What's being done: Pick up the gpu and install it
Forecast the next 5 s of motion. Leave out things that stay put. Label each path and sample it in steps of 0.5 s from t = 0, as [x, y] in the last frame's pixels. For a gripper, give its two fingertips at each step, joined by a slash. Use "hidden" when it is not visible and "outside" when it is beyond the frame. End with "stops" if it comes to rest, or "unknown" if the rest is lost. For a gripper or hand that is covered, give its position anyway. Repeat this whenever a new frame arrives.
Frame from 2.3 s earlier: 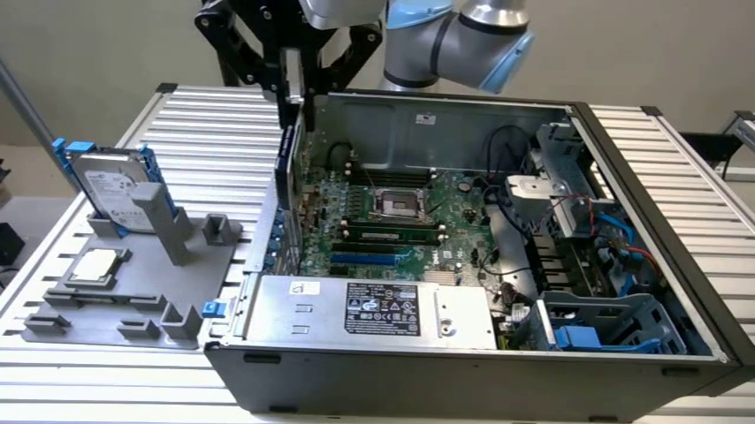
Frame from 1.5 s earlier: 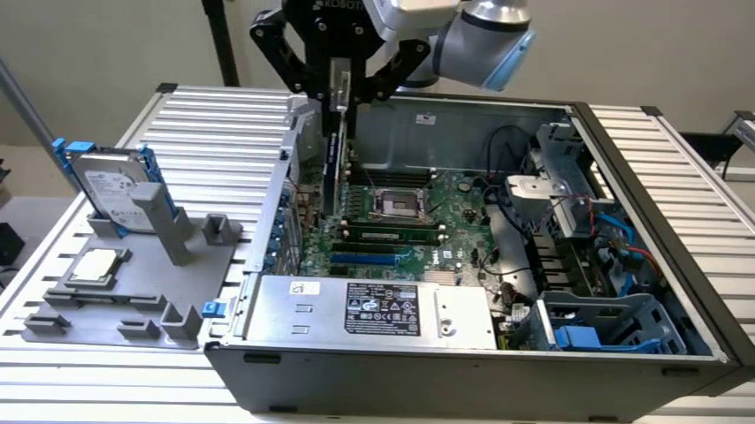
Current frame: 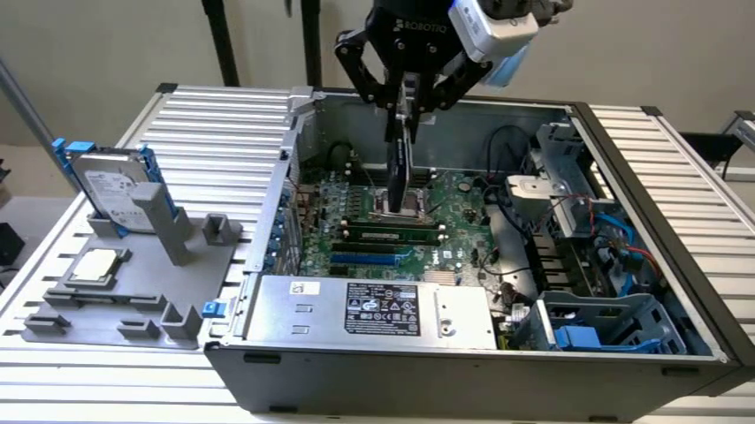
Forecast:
graphics card: [400, 163] [417, 169] [427, 174] [432, 177] stops
gripper: [409, 139]/[392, 138] [426, 147]/[410, 146] [436, 154]/[420, 153] [439, 156]/[423, 155] [439, 156]/[423, 155] [439, 156]/[423, 155] [439, 156]/[423, 155] [438, 156]/[423, 156] stops

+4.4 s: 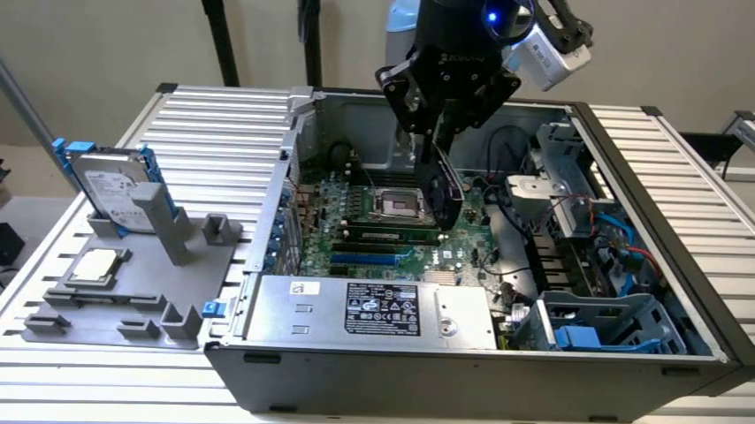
gripper: [438, 157]/[423, 159] [438, 158]/[424, 161] [437, 160]/[424, 163] [436, 162]/[424, 166] [435, 163]/[424, 168] [434, 165]/[424, 171] [434, 168]/[424, 174] [433, 170]/[425, 177] [432, 172]/[425, 180] stops

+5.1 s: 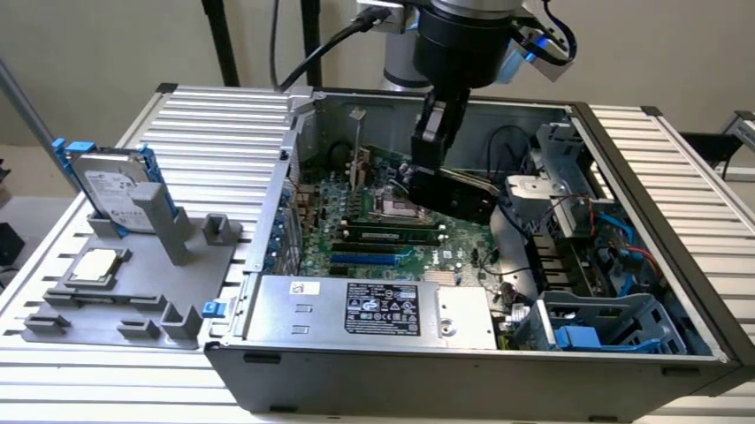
graphics card: [425, 184] [420, 182] [415, 183] [412, 188] [408, 193] [398, 198] [392, 203] [389, 207] [380, 212] [374, 217] [370, 220]
gripper: [431, 175]/[427, 184] [428, 174]/[425, 183] [420, 173]/[416, 183] [417, 179]/[414, 189] [414, 186]/[413, 196] [402, 191]/[400, 201] [398, 197]/[397, 207] [396, 201]/[395, 212] [386, 206]/[384, 217] [380, 210]/[379, 220] [375, 214]/[373, 224]

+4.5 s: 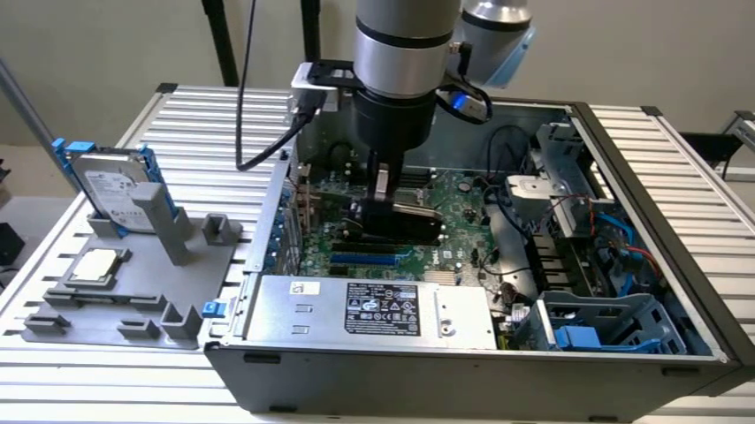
graphics card: [374, 217] [370, 220] [367, 224] [366, 226] [365, 229] [364, 232] [363, 234] [361, 237] stops
gripper: [380, 210]/[379, 220] [375, 214]/[373, 224] [372, 218]/[371, 229] [373, 223]/[371, 233] [373, 224]/[371, 234] [371, 226]/[370, 237] [370, 229]/[368, 240] [368, 232]/[367, 242] stops

